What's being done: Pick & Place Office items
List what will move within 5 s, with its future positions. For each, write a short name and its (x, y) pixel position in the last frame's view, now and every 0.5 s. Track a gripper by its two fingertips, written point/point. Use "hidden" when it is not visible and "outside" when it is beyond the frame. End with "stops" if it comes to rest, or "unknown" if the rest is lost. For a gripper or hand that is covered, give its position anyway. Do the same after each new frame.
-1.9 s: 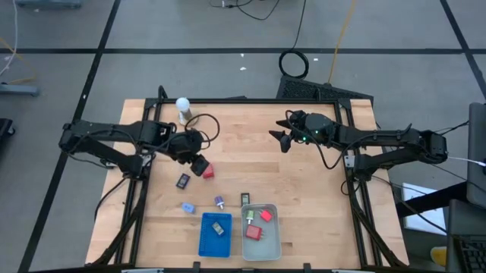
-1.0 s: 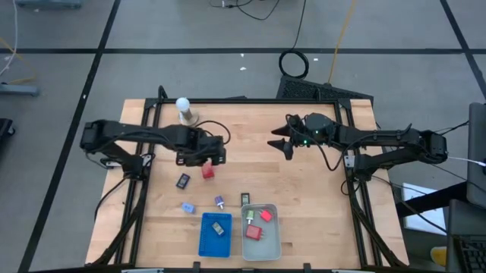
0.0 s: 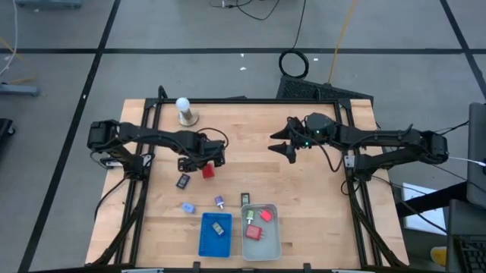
red charger: (207, 171) (207, 171) (207, 171) (211, 170) (214, 170) (219, 166) (224, 161) (228, 156) (228, 157) (231, 167) (238, 175)
robot's left gripper: (196, 170)/(215, 167) (194, 175)/(212, 170) (197, 176)/(214, 171) (202, 175)/(211, 173) (206, 174)/(216, 173) (215, 172)/(224, 175) (210, 171)/(215, 178) (228, 157)/(229, 161) (230, 161)/(229, 162) (228, 171)/(226, 172) (240, 180)/(238, 181)
robot's right gripper: (268, 146)/(270, 137) (268, 146)/(270, 136) (268, 146)/(270, 136) (269, 145)/(271, 135) (269, 145)/(271, 135) (269, 145)/(271, 135) (268, 146)/(268, 133) (268, 146)/(270, 129) (264, 144)/(266, 126) (262, 168)/(257, 150) (261, 173)/(254, 156)

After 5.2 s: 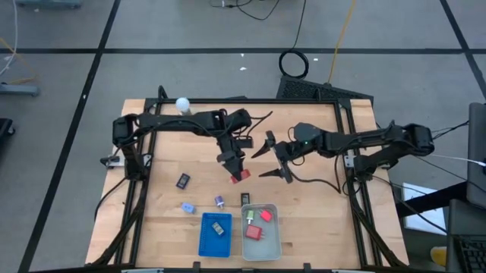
red charger: (241, 176) (243, 170) (245, 167) (246, 169) (246, 170) (246, 170) (246, 170) (251, 162) (260, 189) (259, 202) (257, 214)
robot's left gripper: (242, 180)/(239, 181) (244, 174)/(241, 174) (247, 172)/(243, 172) (248, 172)/(244, 172) (247, 174)/(244, 174) (251, 171)/(248, 173) (249, 171)/(246, 171) (238, 155)/(235, 155) (234, 148)/(233, 150) (234, 147)/(234, 152) (234, 151)/(235, 156)
robot's right gripper: (258, 175)/(252, 158) (255, 176)/(248, 158) (253, 178)/(246, 161) (249, 176)/(245, 164) (248, 173)/(246, 166) (248, 172)/(246, 166) (248, 172)/(246, 165) (253, 165)/(252, 158) (262, 189)/(259, 183) (266, 213)/(263, 207) (260, 224)/(257, 218)

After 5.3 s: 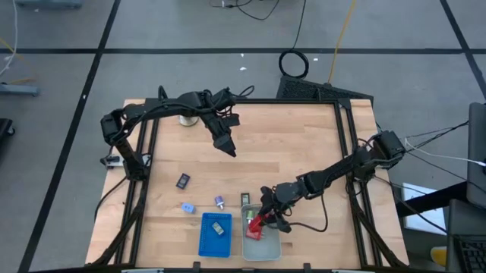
red charger: (257, 222) (261, 226) (265, 228) stops
robot's left gripper: (234, 151)/(234, 157) (234, 151)/(234, 157) (234, 151)/(234, 157) (232, 144)/(232, 154) (215, 134)/(217, 146) (204, 155)/(209, 169) (207, 173)/(201, 191) (218, 173)/(206, 187) (227, 189)/(213, 202) (230, 197)/(216, 208) (225, 189)/(213, 201)
robot's right gripper: (258, 225)/(256, 219) (257, 225)/(255, 219) (256, 227)/(252, 218) (258, 208)/(254, 196) (261, 175)/(259, 163) (258, 143)/(261, 133) (260, 144)/(265, 137) (260, 142)/(265, 137) (263, 132)/(270, 128) (263, 136)/(270, 132) (263, 138)/(270, 133)

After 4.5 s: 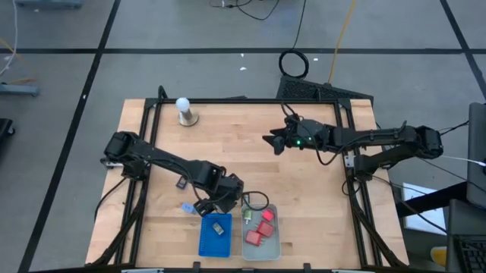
robot's left gripper: (230, 197)/(216, 208) (225, 189)/(213, 201) (229, 197)/(216, 209) (226, 195)/(213, 206) (227, 201)/(214, 211) (225, 201)/(212, 211) (227, 195)/(214, 205) (222, 200)/(215, 206) (223, 199)/(217, 204) (220, 191)/(216, 195) (223, 180)/(219, 185)

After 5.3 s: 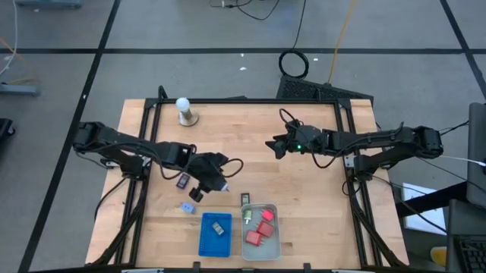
purple and white plug: (224, 187) (243, 196) (254, 211) (259, 217) stops
robot's left gripper: (226, 183)/(222, 189) (244, 193)/(239, 199) (259, 210)/(254, 217) (260, 214)/(256, 220) (261, 213)/(256, 221) (262, 211)/(257, 220) (250, 182)/(247, 196) (221, 170)/(222, 188) (200, 181)/(197, 200) (188, 182)/(180, 199) (193, 196)/(186, 214)

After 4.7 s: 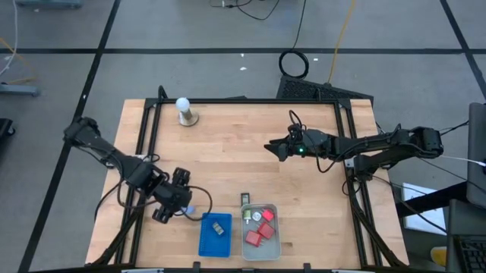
light blue charger: (188, 208) (188, 208) (188, 208) (188, 208) hidden hidden hidden hidden (216, 187) (224, 189) (238, 200)
robot's left gripper: (188, 192)/(180, 210) (194, 197)/(187, 214) (191, 196)/(185, 212) (194, 198)/(187, 214) (194, 204)/(187, 219) (192, 212)/(189, 218) (194, 208)/(191, 213) (199, 198)/(197, 204) (219, 189)/(217, 196) (228, 186)/(226, 193) (245, 198)/(242, 205)

